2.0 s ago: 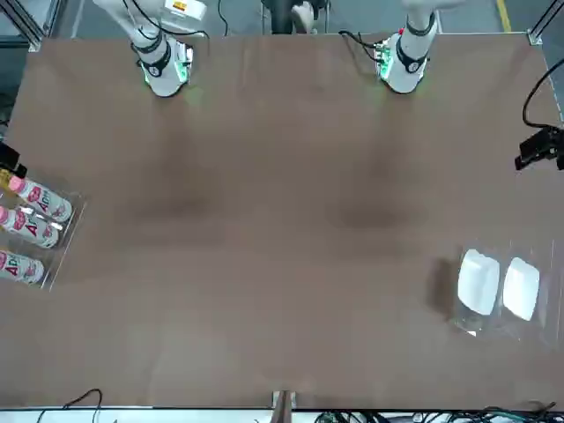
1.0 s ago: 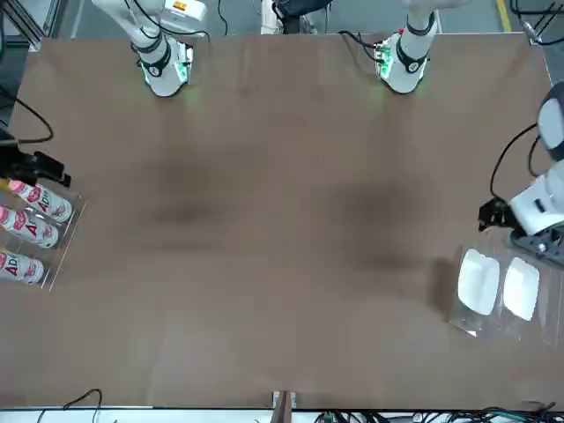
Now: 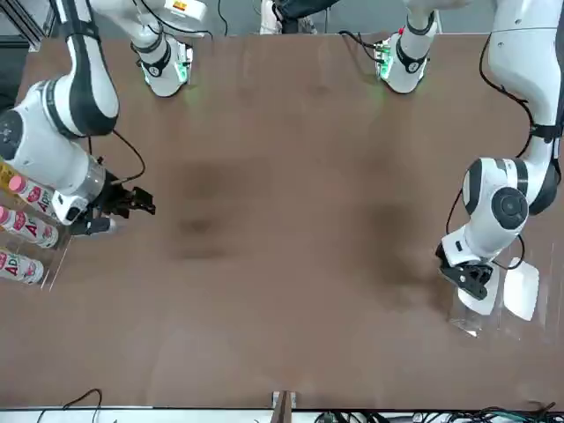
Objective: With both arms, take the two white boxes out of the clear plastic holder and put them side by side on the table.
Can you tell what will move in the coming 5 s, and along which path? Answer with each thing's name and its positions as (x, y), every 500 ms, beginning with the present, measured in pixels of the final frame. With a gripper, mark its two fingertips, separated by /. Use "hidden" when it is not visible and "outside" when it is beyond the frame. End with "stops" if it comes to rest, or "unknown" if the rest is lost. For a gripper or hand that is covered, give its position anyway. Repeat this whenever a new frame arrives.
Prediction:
larger white box: (478, 281) (476, 284) (474, 287) (424, 264) (363, 235) (301, 206) (271, 197) (257, 201) stops
left gripper: (153, 214)/(155, 207) (178, 217)/(180, 210) (203, 219)/(205, 212) (213, 220)/(215, 212) (219, 220)/(221, 212) (225, 221)/(228, 212) (225, 222)/(227, 213) (225, 222)/(227, 213) (233, 219)/(236, 210) (241, 213)/(244, 204) (251, 206)/(253, 190)
right gripper: (443, 271)/(439, 256) (450, 275)/(448, 260) (457, 279)/(456, 265) (411, 258)/(413, 244) (352, 229)/(357, 216) (293, 201)/(301, 188) (265, 189)/(274, 177) (263, 195)/(276, 182) (294, 227)/(286, 215) (372, 246)/(370, 236) (452, 251)/(451, 239)

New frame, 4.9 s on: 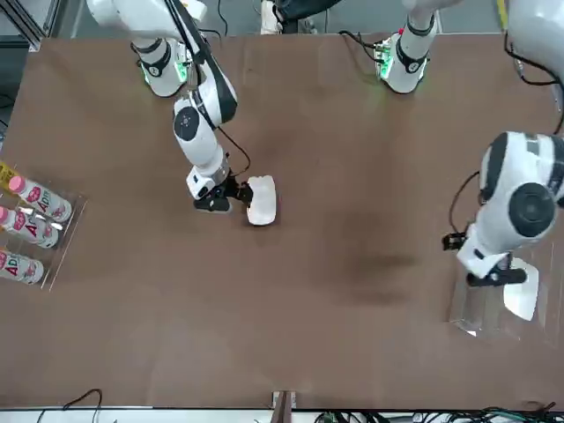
larger white box: (261, 200) (261, 200) (261, 200) (262, 200) (250, 207) (236, 215) (191, 225) (157, 237) (153, 261) (159, 280) (175, 281)
smaller white box: (521, 288) (521, 288) (521, 289) (520, 289) (484, 276) (439, 259) (361, 243) (287, 225) (257, 222) (252, 226) (251, 225)
left gripper: (248, 206)/(251, 191) (260, 203)/(261, 186) (262, 204)/(264, 186) (259, 207)/(262, 188) (244, 211)/(248, 195) (226, 216)/(231, 203) (180, 223)/(185, 215) (145, 233)/(152, 228) (144, 254)/(154, 250) (151, 270)/(164, 266) (166, 271)/(179, 268)
right gripper: (445, 249)/(444, 239) (478, 256)/(476, 242) (502, 276)/(500, 259) (510, 282)/(508, 267) (476, 271)/(479, 258) (433, 257)/(440, 246) (358, 238)/(367, 227) (286, 218)/(295, 206) (256, 214)/(267, 201) (241, 217)/(264, 210) (290, 251)/(287, 235)

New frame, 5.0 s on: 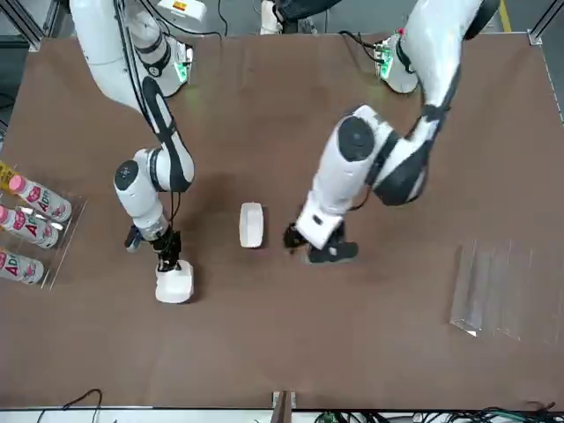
smaller white box: (251, 225) (251, 225) (251, 225) (251, 225) (251, 225) (251, 225) (251, 225) (251, 225) (251, 225) (251, 227) (241, 234)
left gripper: (166, 271)/(179, 268) (167, 274)/(180, 271) (164, 275)/(180, 273) (171, 270)/(189, 267) (199, 251)/(211, 245) (229, 237)/(233, 226) (244, 232)/(248, 217) (246, 236)/(250, 217) (246, 237)/(250, 218) (243, 238)/(250, 220) (232, 239)/(239, 229)
right gripper: (290, 251)/(287, 235) (357, 262)/(353, 248) (420, 218)/(416, 203) (453, 179)/(450, 164) (457, 175)/(455, 163) stops

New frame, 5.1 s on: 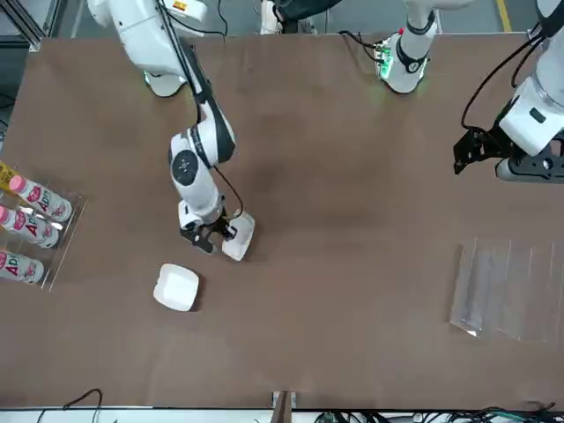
smaller white box: (238, 235) (206, 248) (140, 265) (111, 268) (118, 268) (131, 269) (135, 270) stops
left gripper: (228, 240)/(235, 231) (191, 251)/(197, 244) (121, 264)/(135, 256) (93, 260)/(109, 257) (102, 258)/(119, 257) (117, 258)/(132, 257) (121, 258)/(136, 258) (122, 259)/(137, 259) (124, 259)/(140, 262) (125, 260)/(142, 265) (128, 261)/(141, 263)
right gripper: (457, 174)/(455, 162) (457, 174)/(455, 162) (467, 174)/(465, 163) stops

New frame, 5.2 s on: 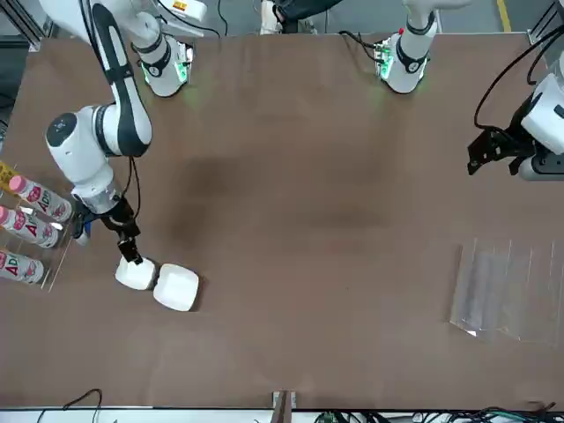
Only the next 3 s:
left gripper: (130, 261)/(141, 263) (135, 240)/(140, 234) (130, 236)/(134, 228) (108, 227)/(111, 219) (79, 215)/(82, 207) (52, 200)/(55, 191) (48, 191)/(51, 182)

